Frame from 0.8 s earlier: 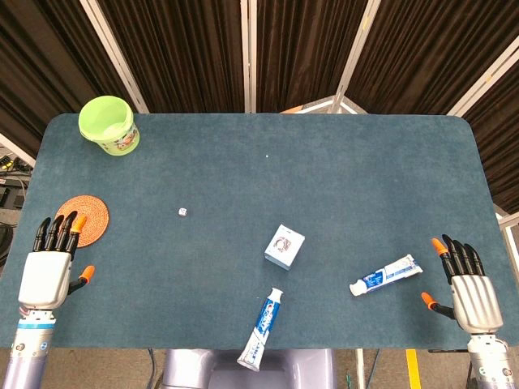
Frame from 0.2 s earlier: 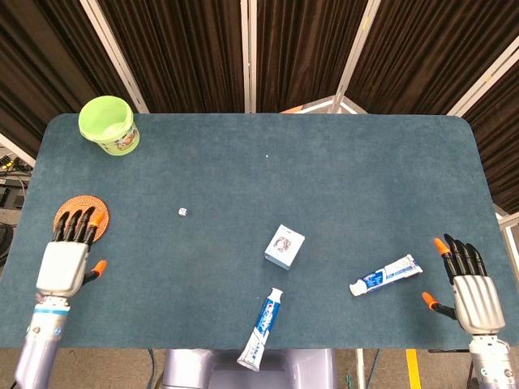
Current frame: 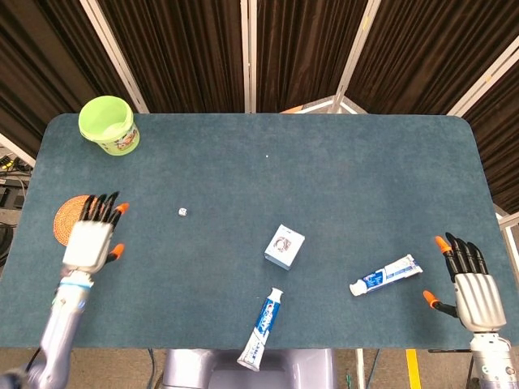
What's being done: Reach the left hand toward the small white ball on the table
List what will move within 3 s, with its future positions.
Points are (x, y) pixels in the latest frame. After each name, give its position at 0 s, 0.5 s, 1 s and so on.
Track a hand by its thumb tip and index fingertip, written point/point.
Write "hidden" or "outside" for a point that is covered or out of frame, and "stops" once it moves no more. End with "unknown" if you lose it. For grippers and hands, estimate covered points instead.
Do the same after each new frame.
small white die: (182, 212) (182, 212) (182, 212) hidden (190, 211) (212, 205) (219, 193)
left robot hand: (122, 246)/(126, 204) (167, 220)/(175, 188) (182, 216)/(190, 193) (183, 215)/(191, 199) (188, 215)/(195, 199) (210, 210)/(219, 188) (206, 212)/(218, 180)
right robot hand: (425, 293)/(437, 237) (431, 289)/(447, 233) (433, 288)/(450, 233) (432, 288)/(450, 233) (434, 288)/(451, 233) (432, 290)/(449, 235) (430, 293)/(447, 238)

